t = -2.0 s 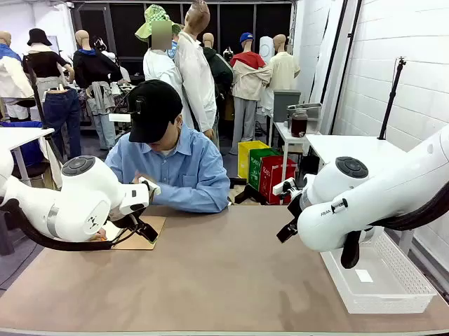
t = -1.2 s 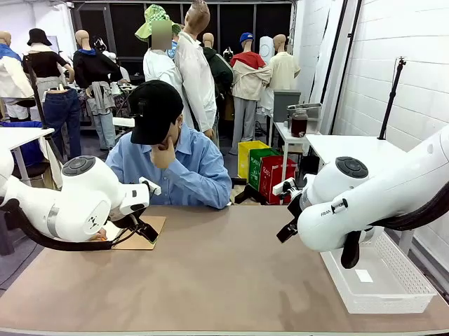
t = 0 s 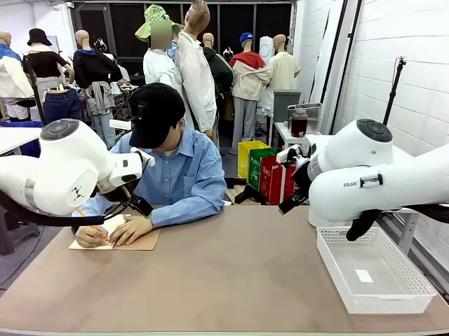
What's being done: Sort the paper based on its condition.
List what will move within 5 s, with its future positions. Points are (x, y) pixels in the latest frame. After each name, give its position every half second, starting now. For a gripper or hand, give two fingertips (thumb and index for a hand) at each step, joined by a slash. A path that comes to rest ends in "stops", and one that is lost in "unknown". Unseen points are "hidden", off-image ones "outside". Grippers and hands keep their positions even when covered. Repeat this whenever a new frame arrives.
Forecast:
robot's left gripper: (153, 218)/(132, 205) (148, 205)/(126, 193) (142, 198)/(119, 187) (139, 198)/(115, 187) stops
robot's right gripper: (301, 198)/(281, 211) (303, 185)/(283, 199) (306, 182)/(286, 195) stops

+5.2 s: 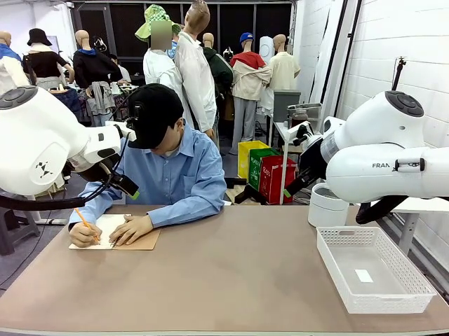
orange pencil: (85, 223) (85, 223) (85, 223) (85, 223) (83, 223) (81, 223) (79, 223) (78, 223) (76, 224) (78, 223) (69, 221)
hand on the left: (100, 234)/(96, 237) (100, 234)/(95, 237) (99, 233)/(95, 236) (99, 233)/(95, 236) (98, 233)/(95, 236) (96, 232)/(93, 237) (94, 232)/(92, 238) (93, 232)/(91, 238) (91, 232)/(89, 239) (93, 232)/(90, 238) (83, 231)/(80, 237)

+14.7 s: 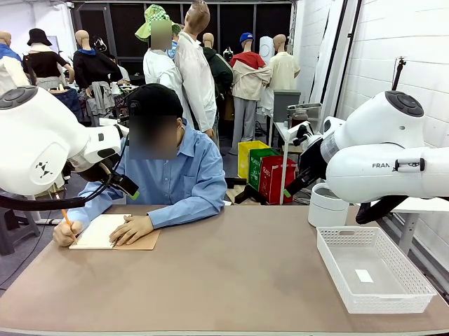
orange pencil: (67, 221) (67, 221) (66, 221) (67, 222) (84, 220) (135, 217) (162, 229) (180, 237) stops
white sheet of notebook paper: (102, 232) (102, 232) (102, 232) (102, 232) (102, 232) (102, 232) (102, 231) (104, 229) (113, 222) (127, 209) (142, 198)
hand on the left: (77, 232)/(73, 237) (76, 232)/(72, 237) (76, 232)/(71, 237) (75, 232)/(70, 235) (82, 228)/(78, 227) (114, 218)/(112, 223) (94, 226)/(106, 237) (86, 228)/(105, 244) (131, 217)/(123, 231) (154, 204)/(150, 211) (161, 188)/(161, 195)
hand on the right: (124, 218)/(109, 241) (124, 218)/(109, 241) (124, 218)/(109, 241) (124, 218)/(109, 241) (125, 217)/(114, 237) (132, 213)/(135, 219) (154, 225)/(162, 228) (144, 225)/(145, 237) (129, 232)/(114, 249) stops

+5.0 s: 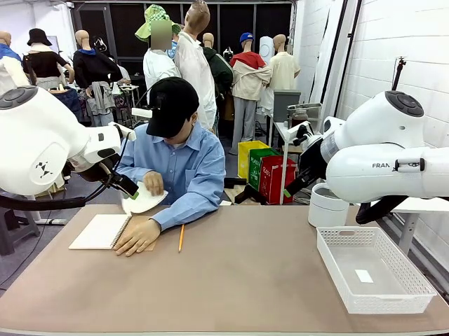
white sheet of notebook paper: (142, 198) (126, 207) (138, 196) (144, 187) (143, 185) (146, 185) (148, 184) (151, 182) stops
hand on the left: (161, 188)/(161, 195) (132, 204)/(116, 220) (143, 189)/(141, 196) (145, 182)/(142, 189) (136, 186)/(133, 195) (138, 183)/(141, 198) (139, 181)/(149, 201) (144, 181)/(155, 199) (149, 179)/(153, 186) (143, 179)/(153, 176) (148, 176)/(155, 183)
hand on the right: (128, 232)/(114, 249) (128, 232)/(114, 249) (128, 232)/(114, 249) (128, 229)/(115, 244) (127, 216)/(121, 226) (135, 204)/(131, 212) (144, 191)/(140, 199) (154, 181)/(146, 189) (158, 172)/(141, 183) (159, 178)/(144, 183) (149, 172)/(140, 186)

